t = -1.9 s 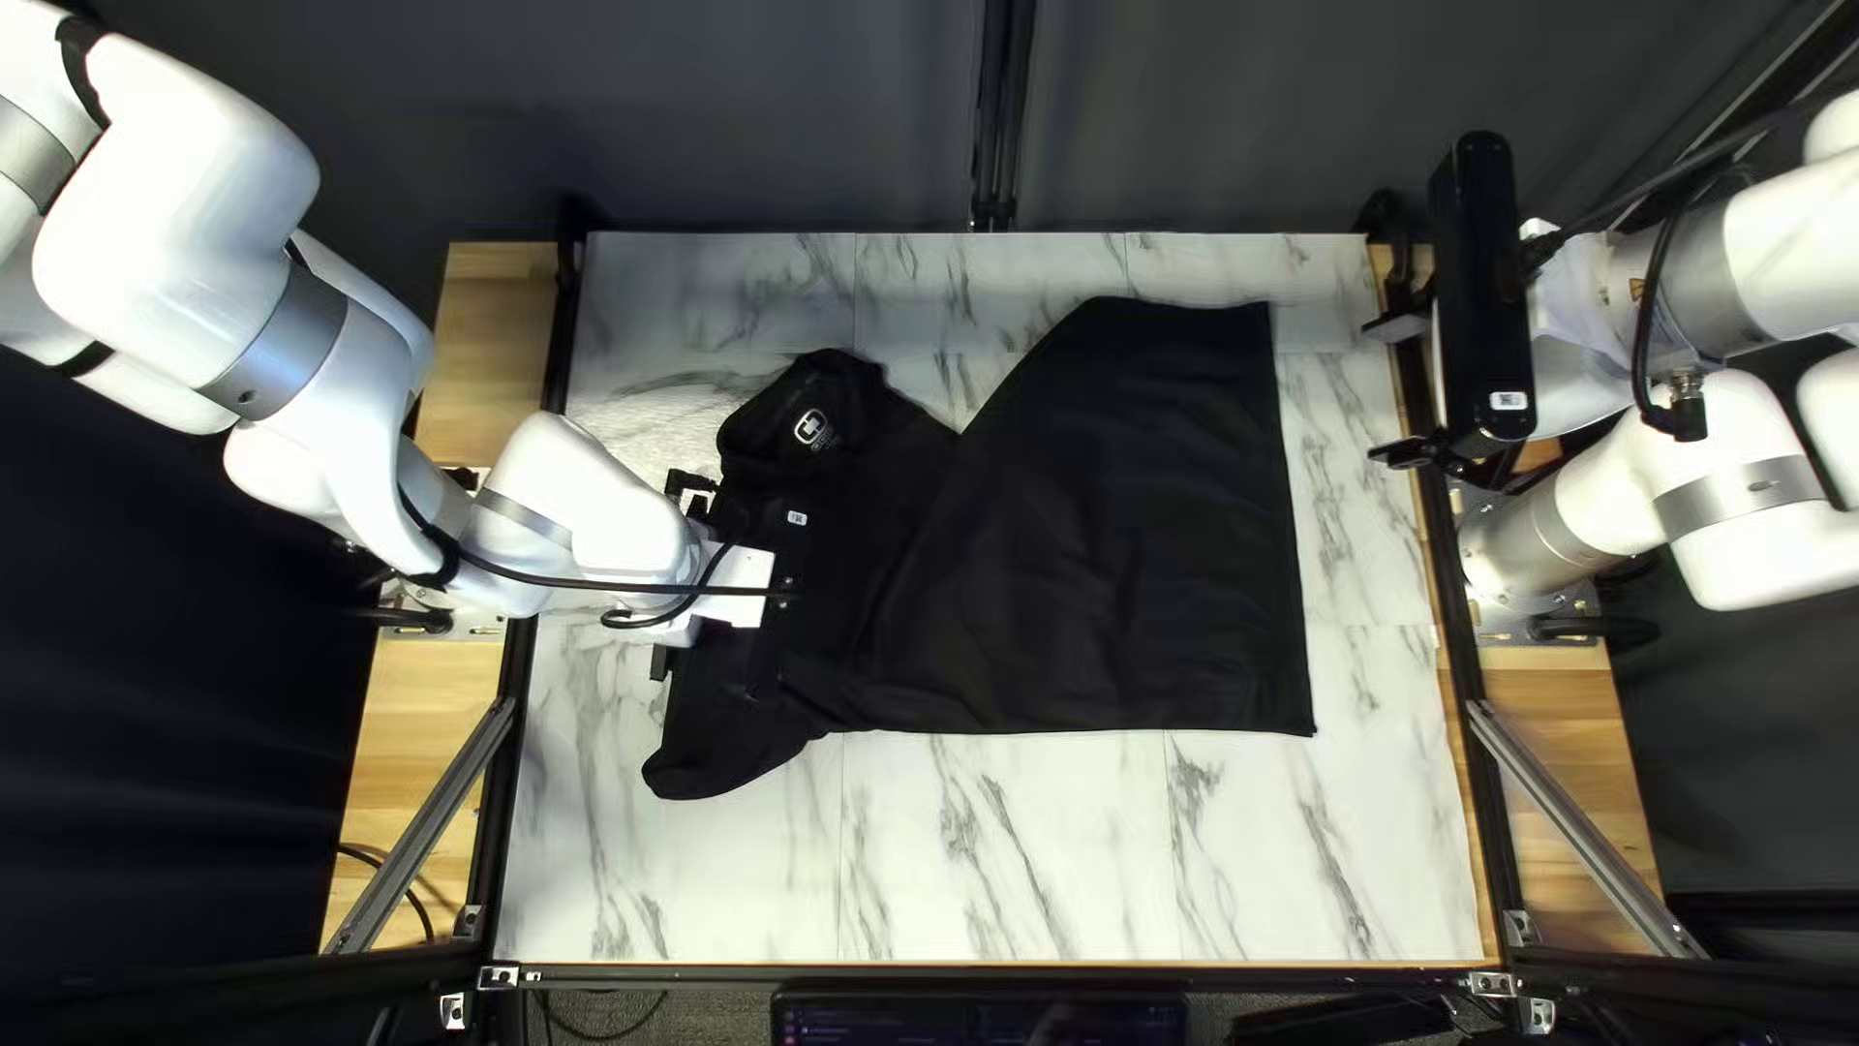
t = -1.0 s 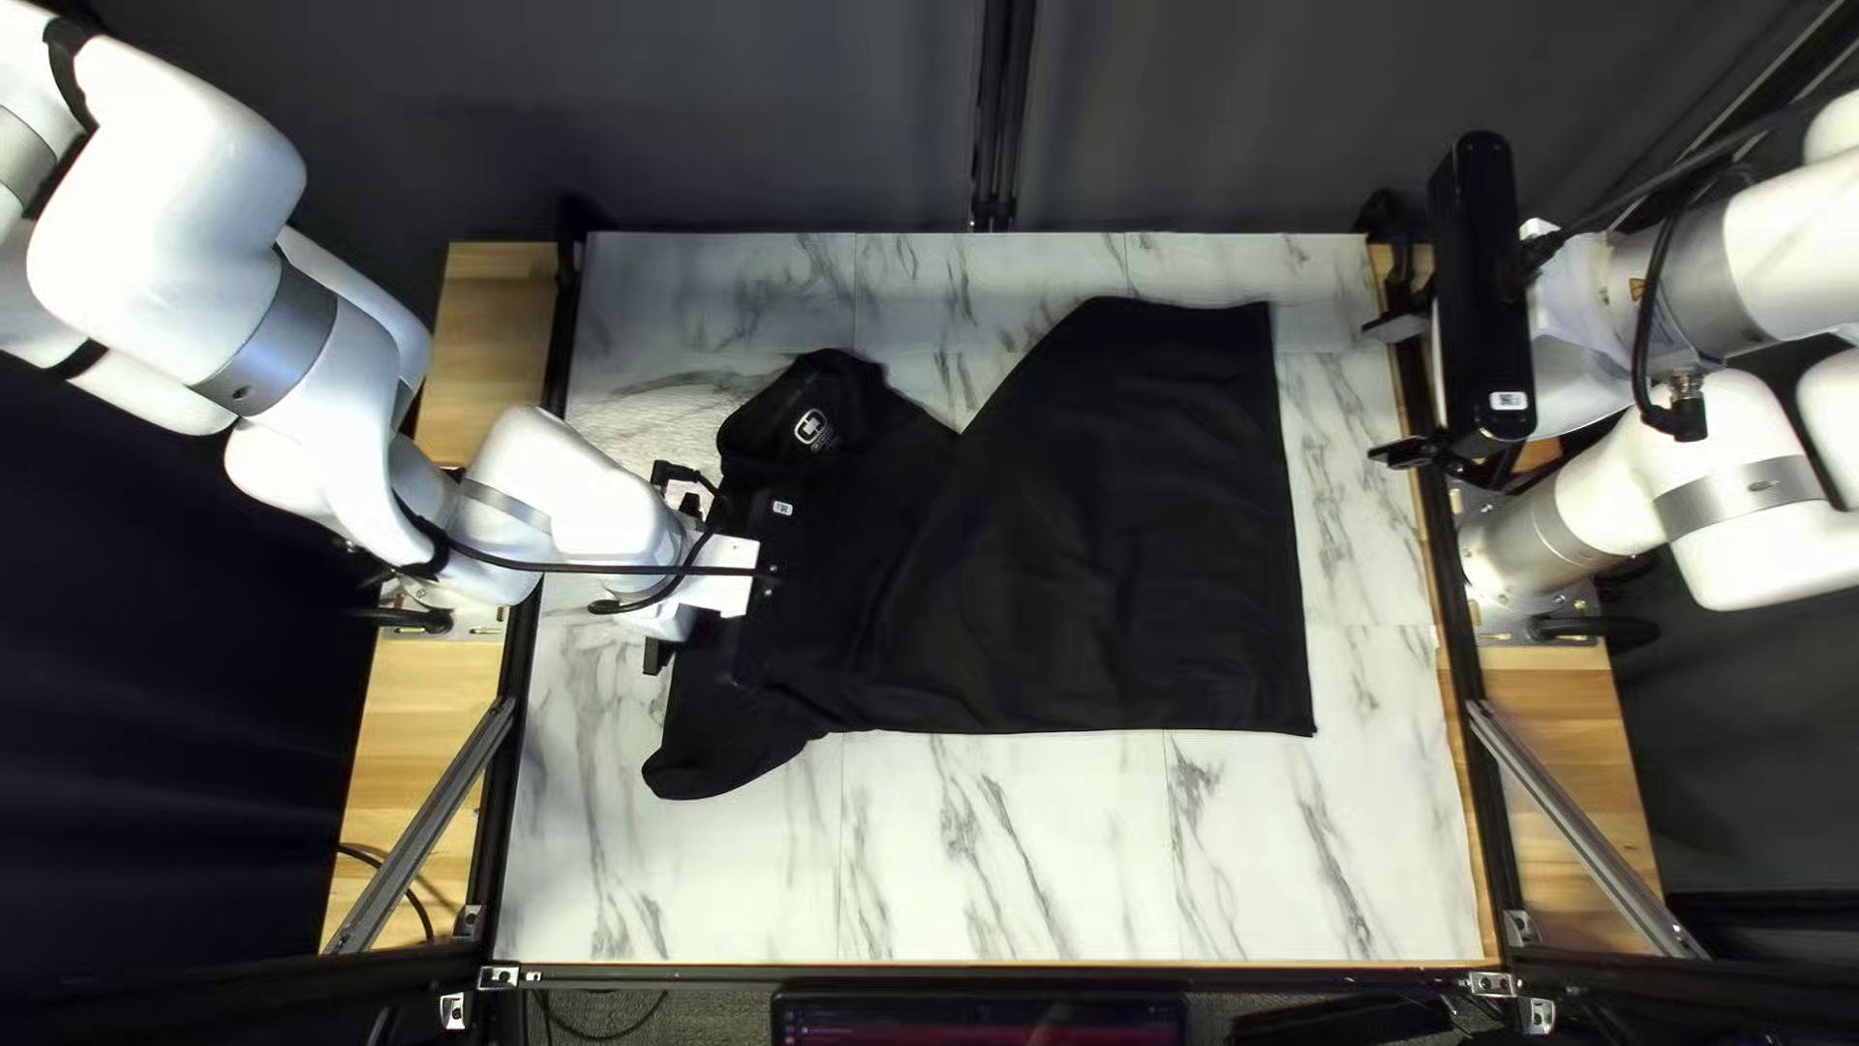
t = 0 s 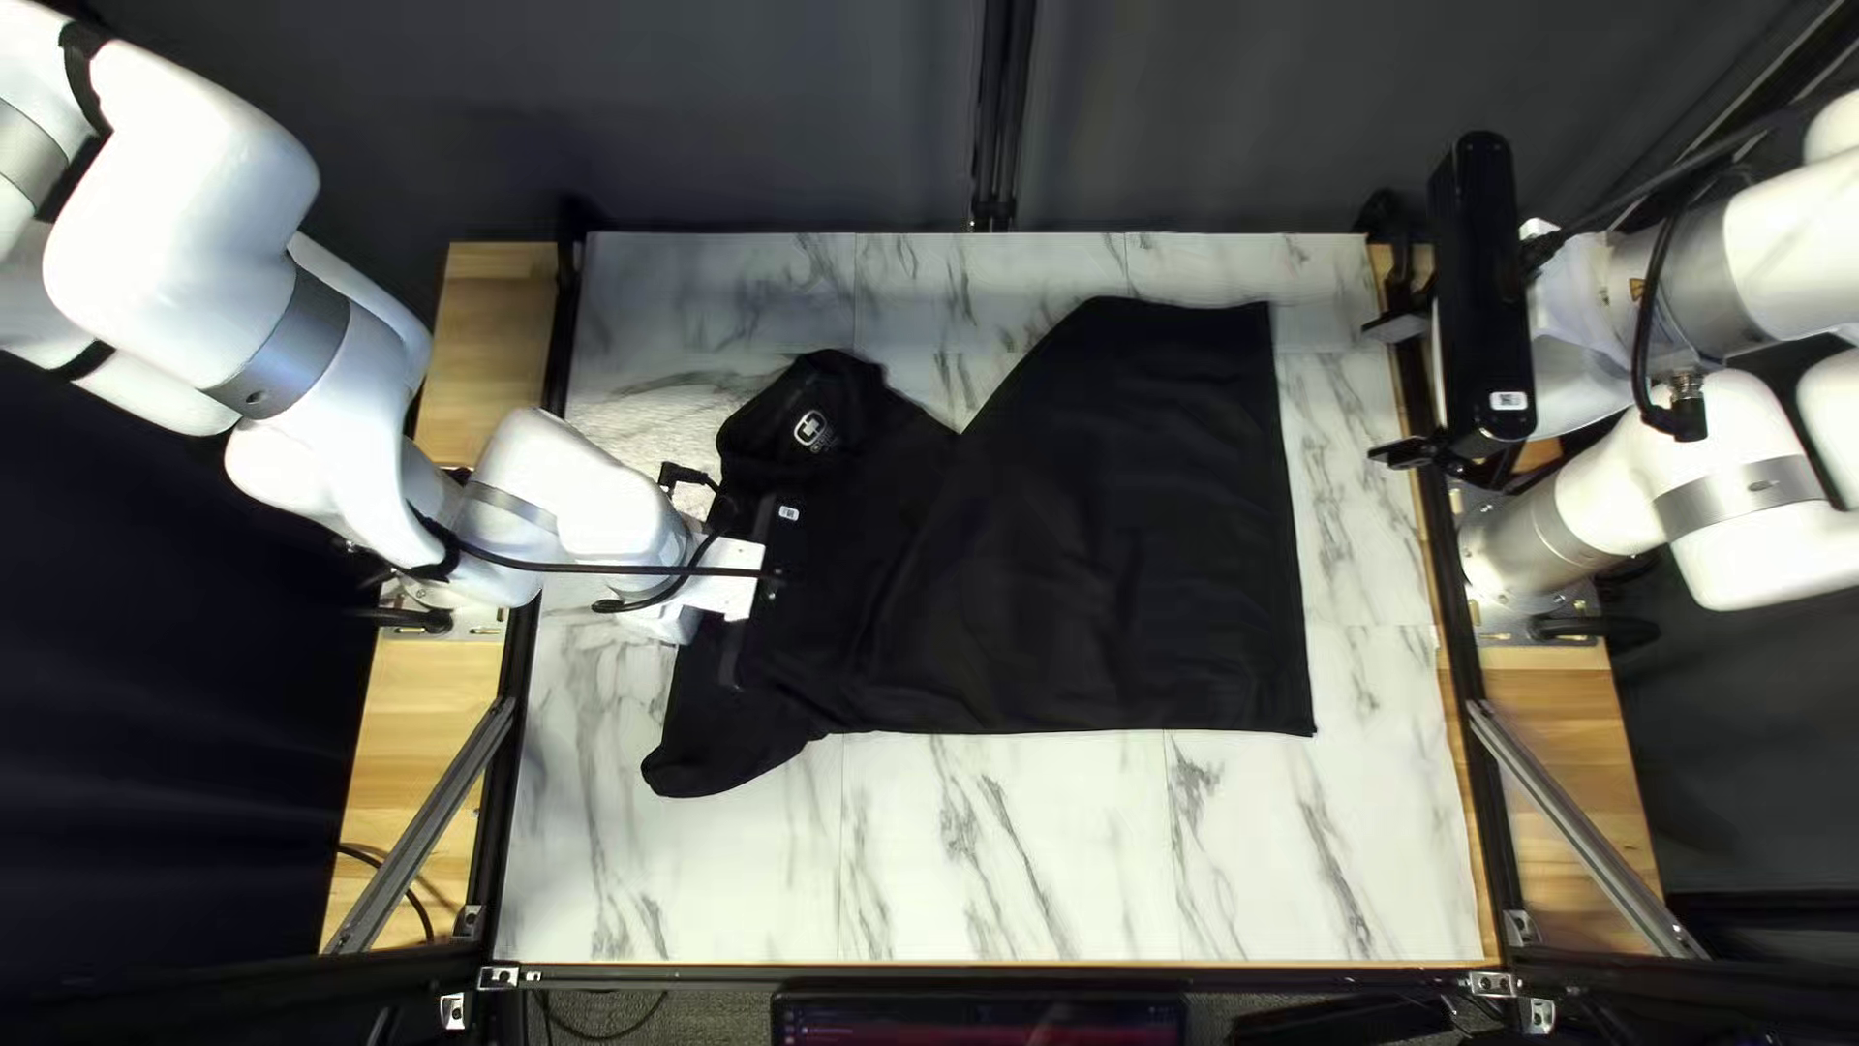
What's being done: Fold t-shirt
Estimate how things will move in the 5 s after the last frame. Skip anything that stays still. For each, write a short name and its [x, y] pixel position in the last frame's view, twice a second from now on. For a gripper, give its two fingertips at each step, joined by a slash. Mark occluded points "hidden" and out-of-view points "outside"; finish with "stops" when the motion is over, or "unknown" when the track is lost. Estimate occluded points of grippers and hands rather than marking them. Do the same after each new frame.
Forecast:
left gripper: [712, 575]/[709, 590] [700, 578]/[697, 590] [685, 580]/[682, 592] stops
right gripper: [1362, 328]/[1368, 453] [1362, 328]/[1368, 453] [1362, 328]/[1368, 453] [1358, 335]/[1365, 460] [1336, 388]/[1345, 517] [1287, 522]/[1302, 679] [1298, 561]/[1307, 718] [1281, 614]/[1292, 761] [1270, 628]/[1279, 765] [1262, 636]/[1271, 762] [1261, 649]/[1268, 739]

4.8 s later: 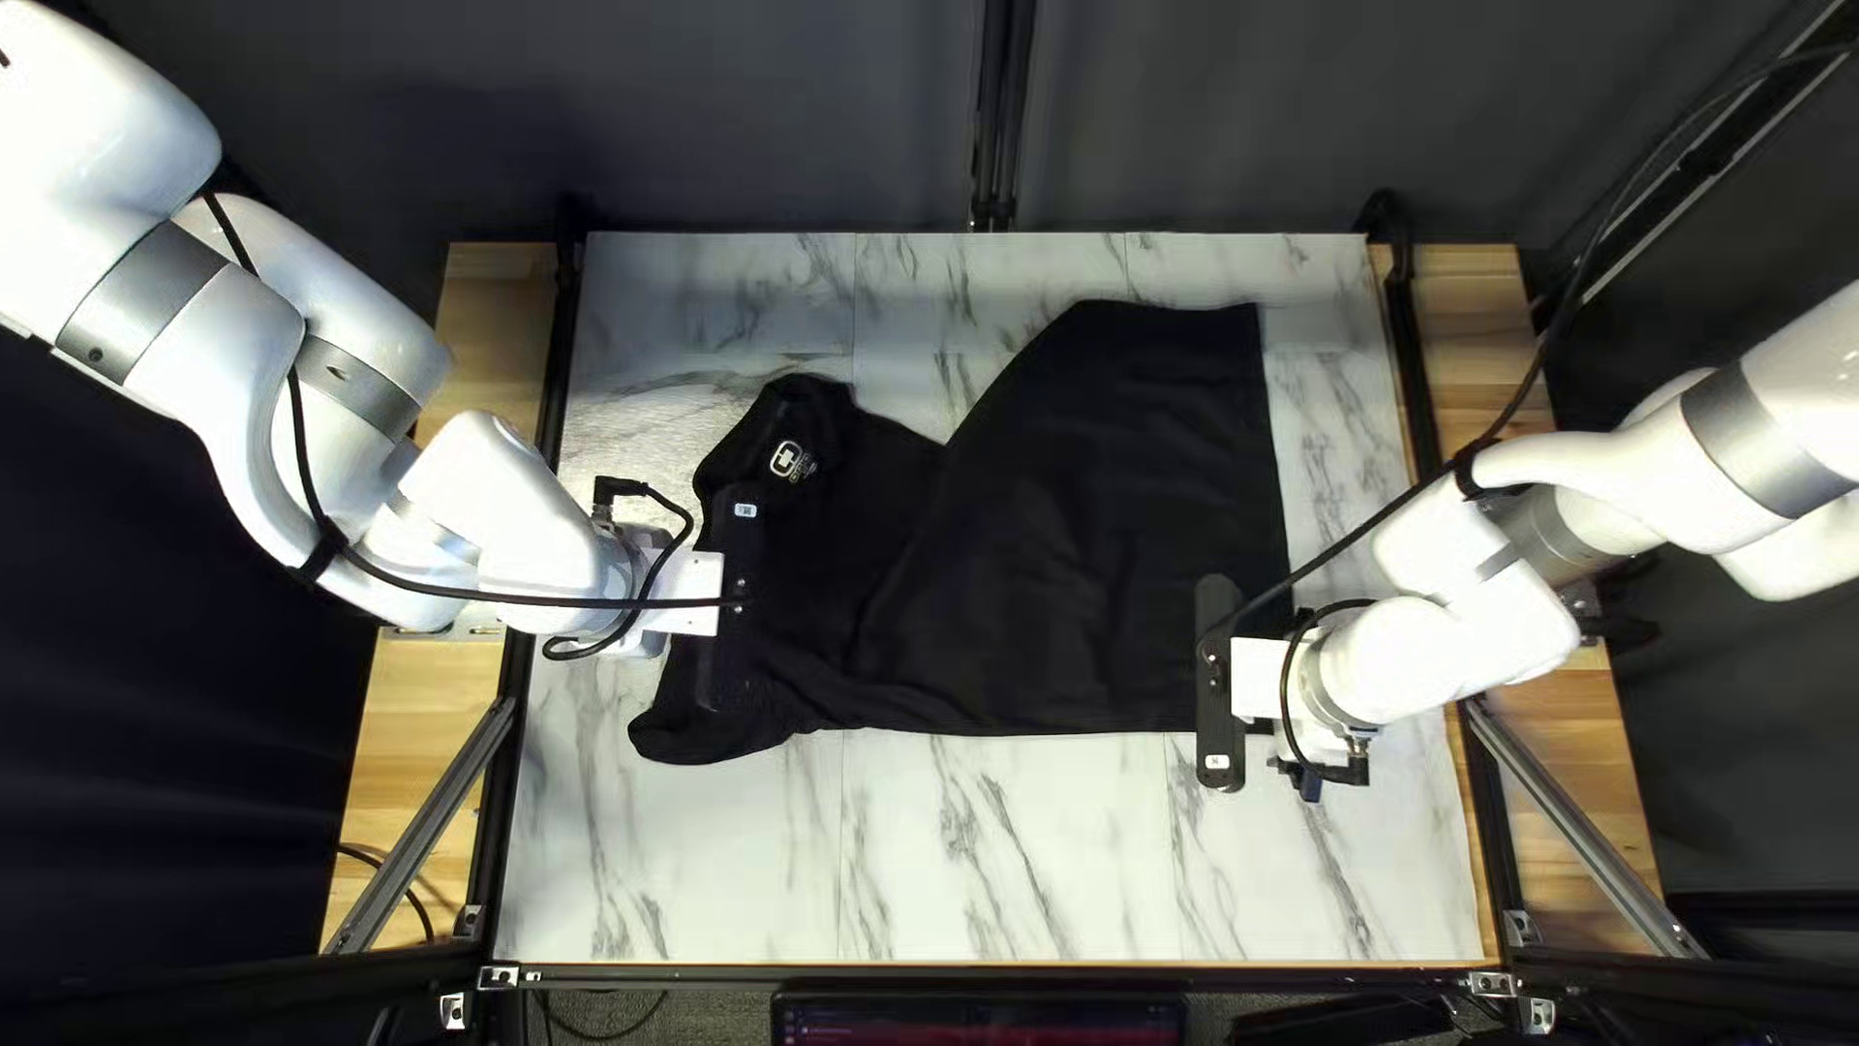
black t-shirt: [993, 552] [993, 552] [995, 550] [1001, 542] [1007, 534] [1017, 534] [1027, 544] stops
left gripper: [671, 581]/[668, 593] [671, 581]/[668, 593] [668, 578]/[665, 589] [657, 563]/[654, 575] [645, 549]/[643, 560] [623, 505]/[617, 575] [628, 481]/[618, 624] [677, 521]/[666, 672] [728, 542]/[713, 689] [743, 531]/[732, 636] [732, 569]/[729, 583]
right gripper: [1261, 636]/[1269, 755] [1262, 663]/[1266, 721] [1269, 680]/[1269, 692] [1292, 669]/[1292, 680] [1315, 657]/[1315, 669] [1358, 640]/[1358, 652] [1386, 630]/[1386, 642] [1367, 635]/[1367, 647] stops

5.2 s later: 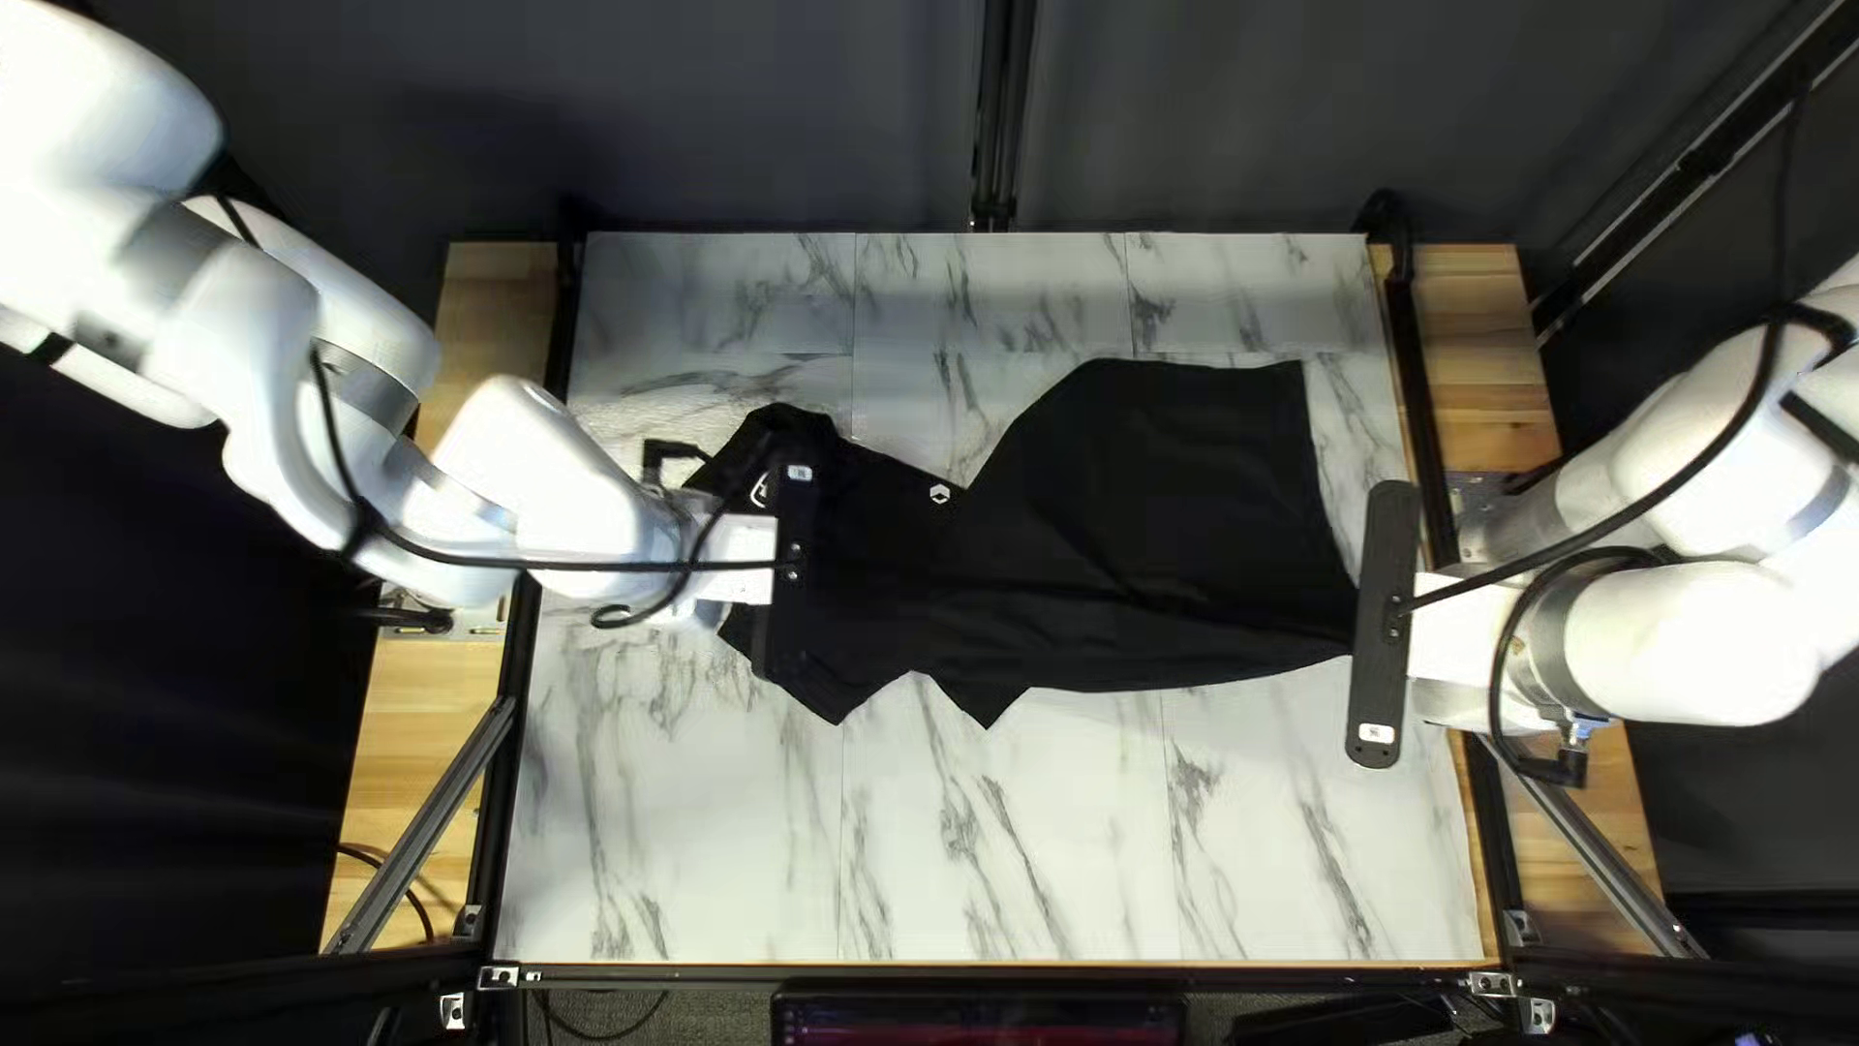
black t-shirt: [1031, 549] [1031, 543] [1033, 537] [1024, 540] [985, 572] [985, 581] [985, 578] [990, 577] [998, 579] [1005, 580] [1012, 597]
left gripper: [723, 567]/[720, 578] [682, 531]/[679, 542] [678, 504]/[675, 515] [664, 481]/[661, 493] [623, 482]/[623, 493] [606, 486]/[606, 498] [600, 462]/[600, 474] [590, 443]/[590, 455] [574, 431]/[574, 444] [558, 420]/[558, 434] [541, 449]/[541, 464]
right gripper: [1383, 636]/[1383, 648] [1406, 626]/[1406, 638] [1422, 590]/[1422, 601] [1451, 555]/[1451, 567] [1521, 542]/[1521, 554] [1546, 554]/[1546, 566] [1552, 543]/[1552, 555] [1578, 537]/[1578, 549] [1619, 536]/[1619, 549] [1659, 535]/[1659, 549] [1668, 567]/[1668, 581]

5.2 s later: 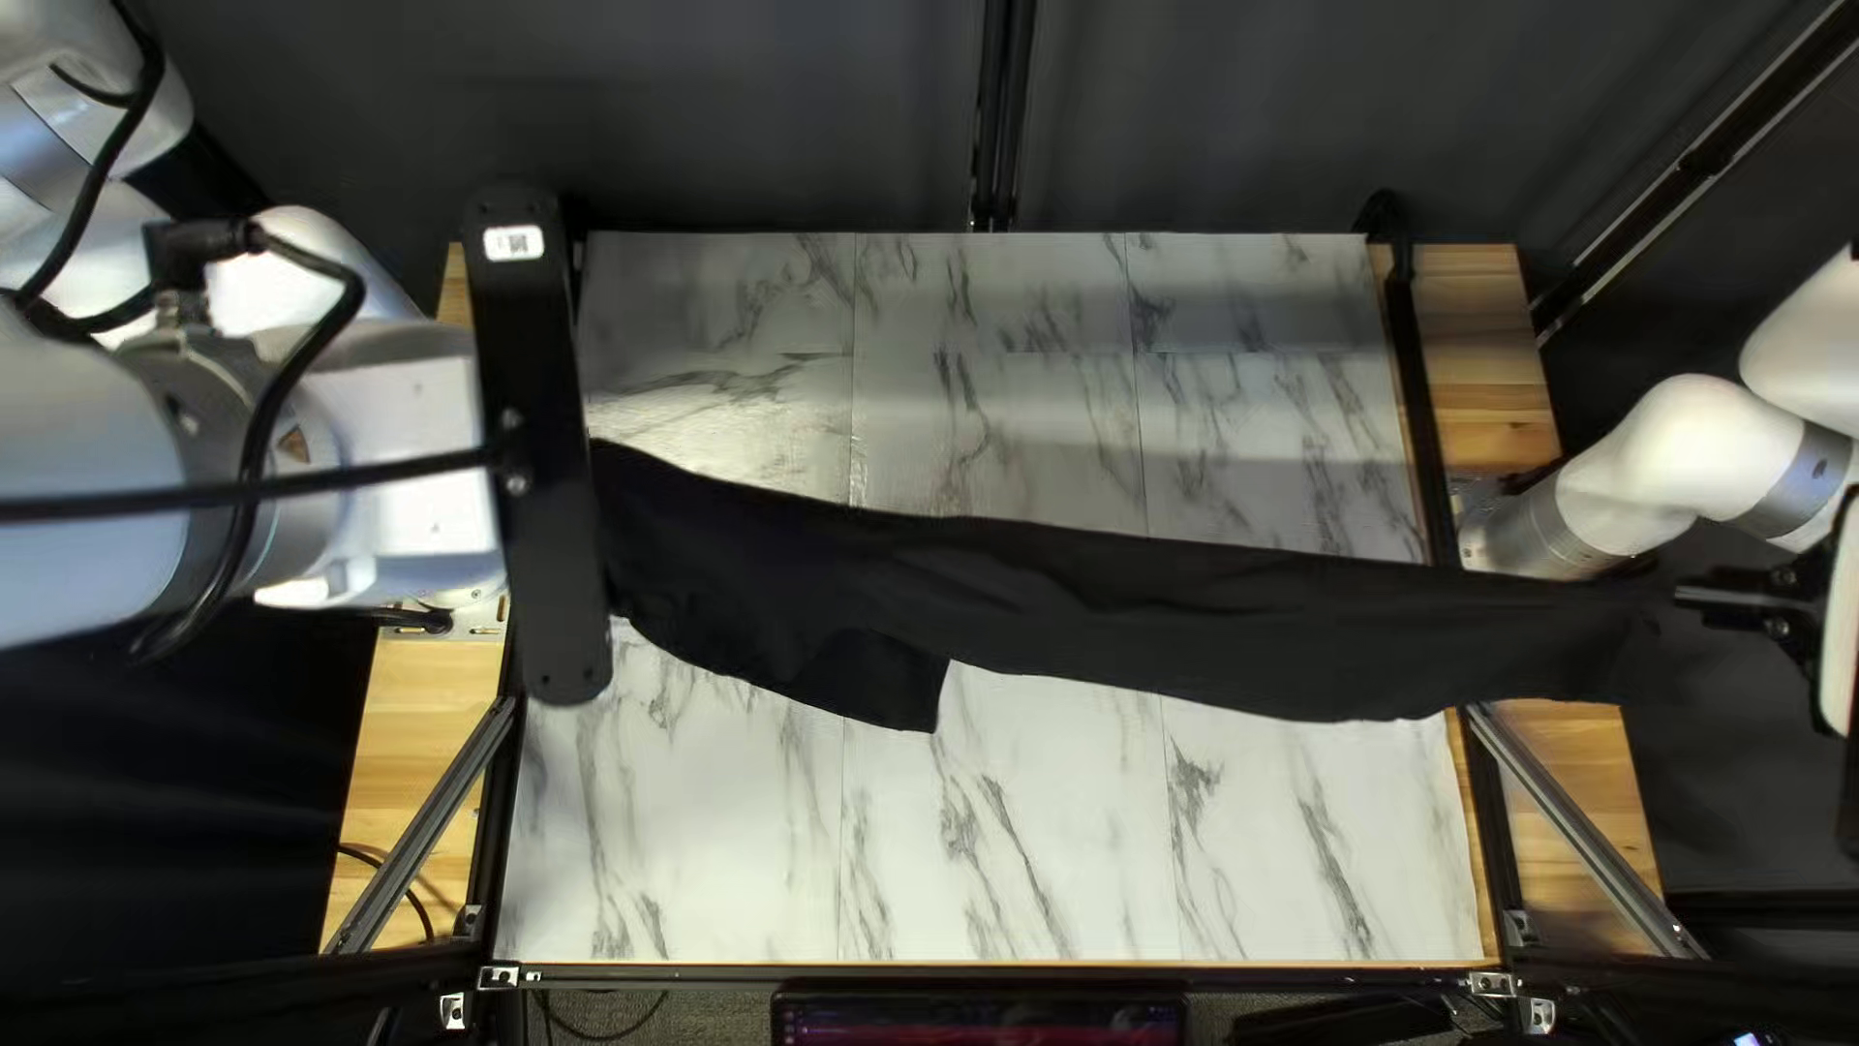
black t-shirt: [1014, 607] [1028, 634] [1015, 652] [1003, 669] [990, 702] [978, 784] [973, 825] [973, 834] [981, 780] [1001, 574] [980, 538]
left gripper: [534, 471]/[534, 485] [546, 506]/[546, 520] [544, 509]/[542, 522] [542, 512]/[538, 524] [539, 543]/[533, 555] [533, 663]/[525, 677] [555, 751]/[546, 765] [594, 713]/[585, 727] [632, 570]/[623, 584] [658, 318]/[649, 330] [651, 360]/[642, 371]
right gripper: [1664, 587]/[1664, 601] [1678, 609]/[1678, 623] [1653, 645]/[1653, 660] [1628, 681]/[1628, 696] [1610, 726]/[1610, 741] [1611, 794]/[1614, 811] [1602, 839]/[1605, 856] [1565, 818]/[1569, 836] [1506, 727]/[1512, 743] [1426, 525]/[1432, 537] [1426, 532]/[1432, 545]

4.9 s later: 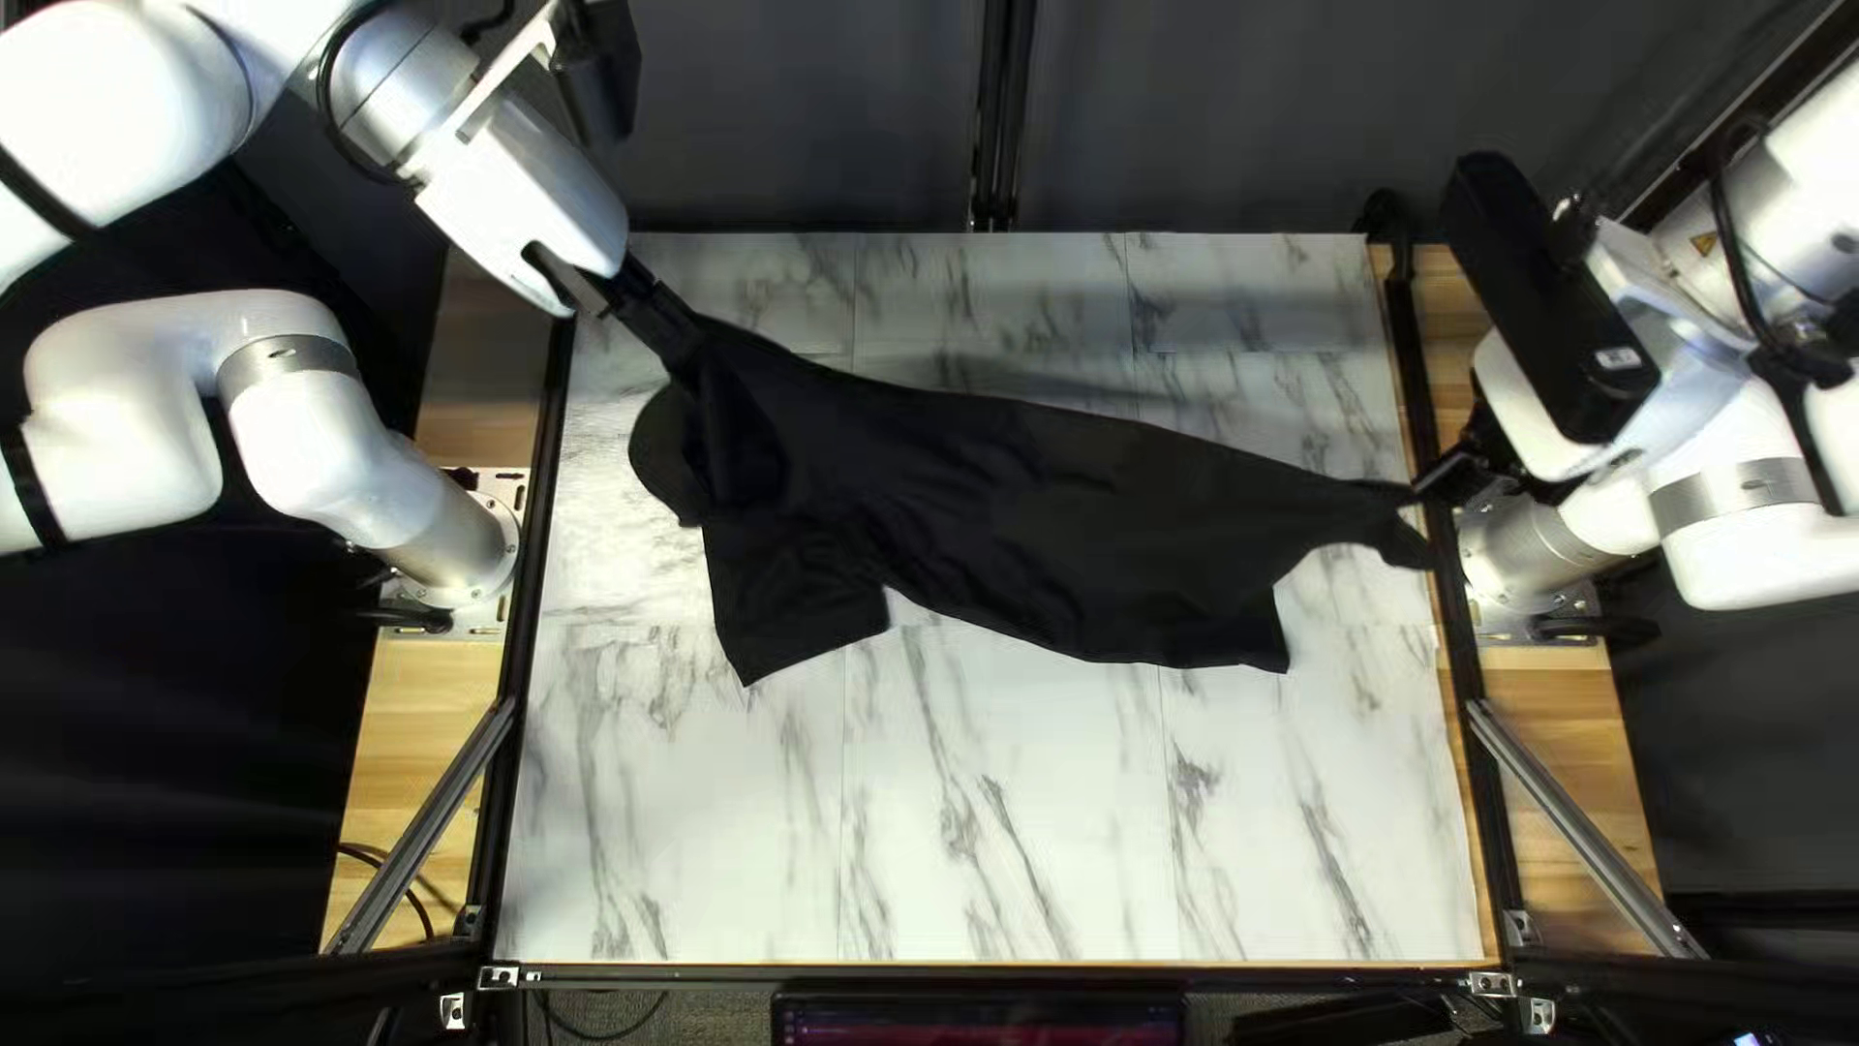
black t-shirt: [976, 514] [993, 619] [990, 831] [968, 920] [980, 882] [992, 844] [1017, 885] [1022, 801] [1007, 712] [999, 677] [998, 635]
left gripper: [665, 314]/[656, 325] [605, 505]/[596, 517] [555, 715]/[546, 729] [528, 926]/[519, 941] [572, 913]/[564, 928] [617, 900]/[608, 914] [660, 897]/[651, 912] [699, 609]/[690, 624] [674, 518]/[666, 529] [683, 442]/[674, 453] [694, 349]/[685, 360]
right gripper: [1403, 488]/[1409, 500] [1498, 672]/[1504, 686] [1554, 834]/[1557, 851] [1554, 897]/[1557, 914] [1545, 875]/[1548, 893] [1537, 853]/[1540, 871] [1530, 841]/[1533, 858] [1514, 814]/[1517, 831] [1455, 675]/[1461, 690] [1417, 585]/[1423, 595] [1387, 507]/[1396, 516]

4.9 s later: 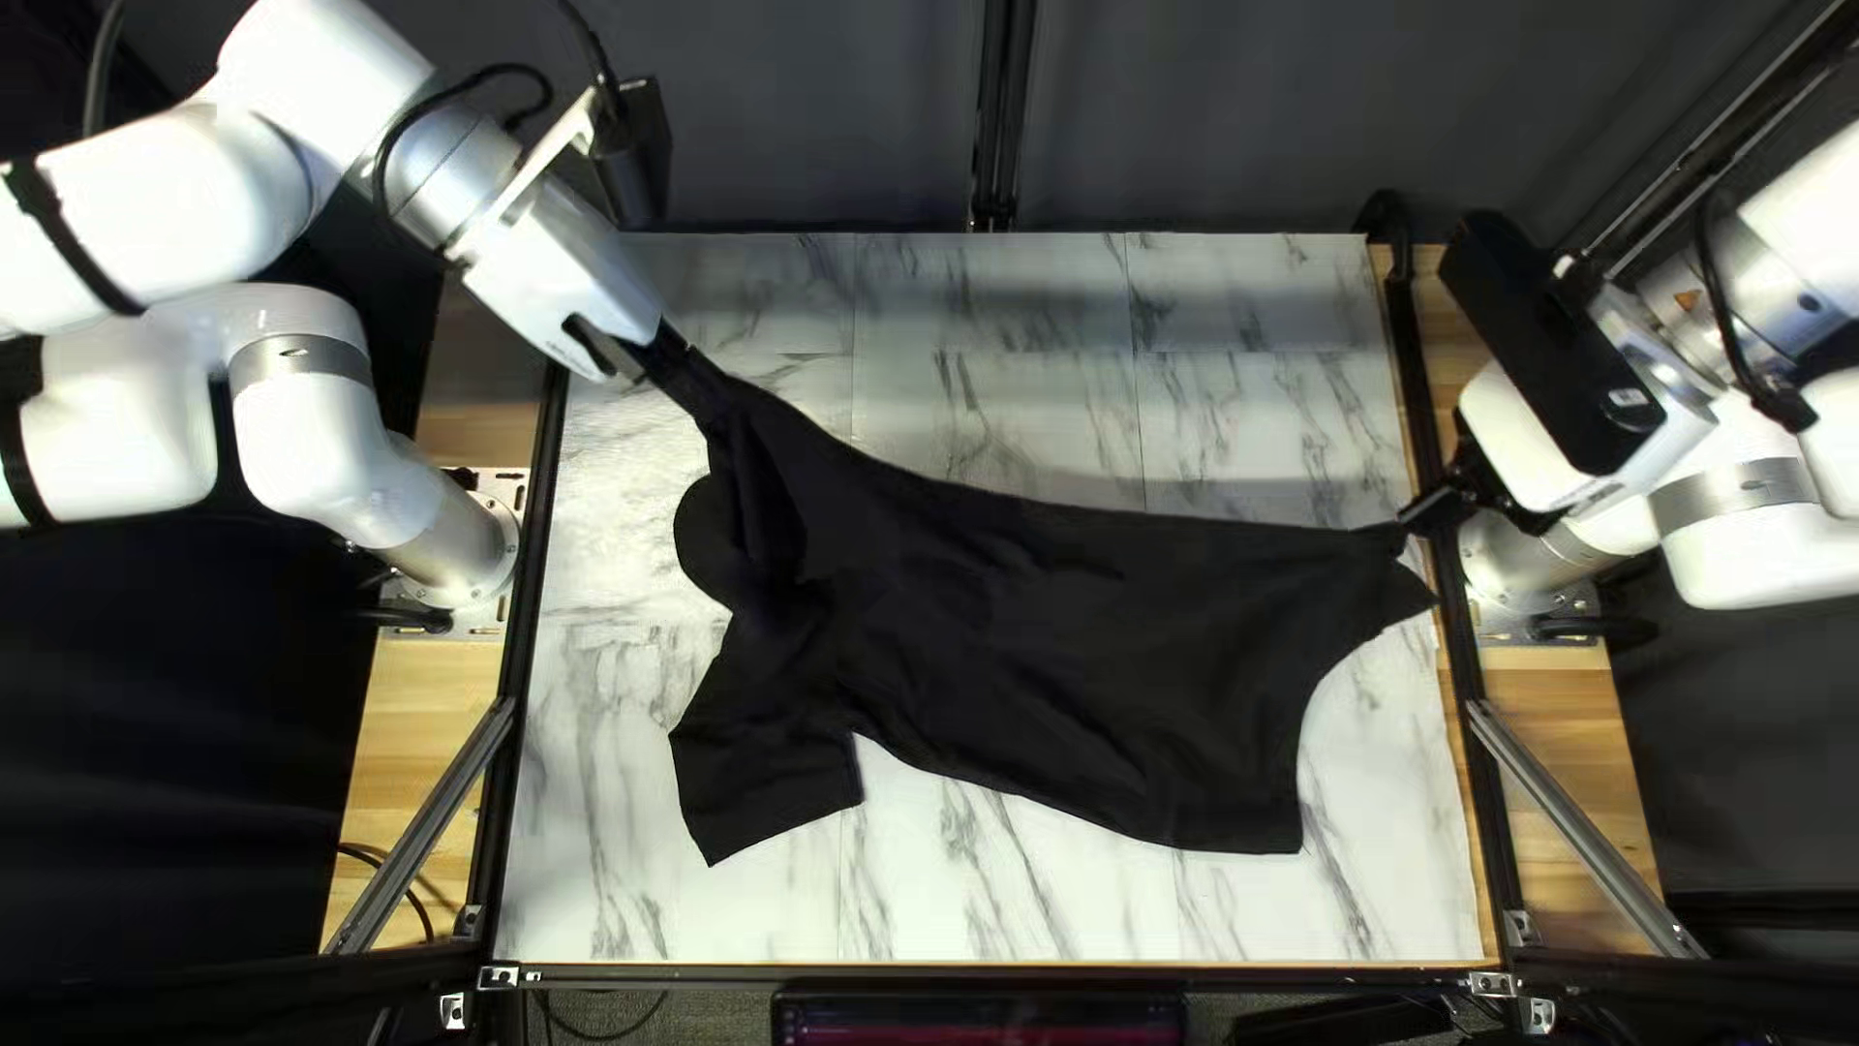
black t-shirt: [999, 645] [996, 604] [992, 588] [989, 574] [987, 563] [985, 551] [978, 539] [976, 523] [982, 502] stops
left gripper: [691, 363]/[683, 375] [704, 308]/[692, 316] [724, 300]/[712, 308] [730, 291]/[718, 300] [727, 283]/[715, 290] [724, 275]/[712, 281] [731, 267]/[720, 273] [743, 253]/[731, 259] [756, 232]/[745, 238] stops
right gripper: [1391, 523]/[1400, 532] [1373, 458]/[1382, 467] [1345, 442]/[1353, 451] [1331, 423]/[1340, 432] [1327, 403]/[1335, 411] [1322, 382]/[1331, 391] [1309, 362]/[1317, 370] [1302, 336]/[1311, 344] [1310, 304]/[1319, 313] [1309, 296]/[1318, 305] [1304, 276]/[1313, 285]

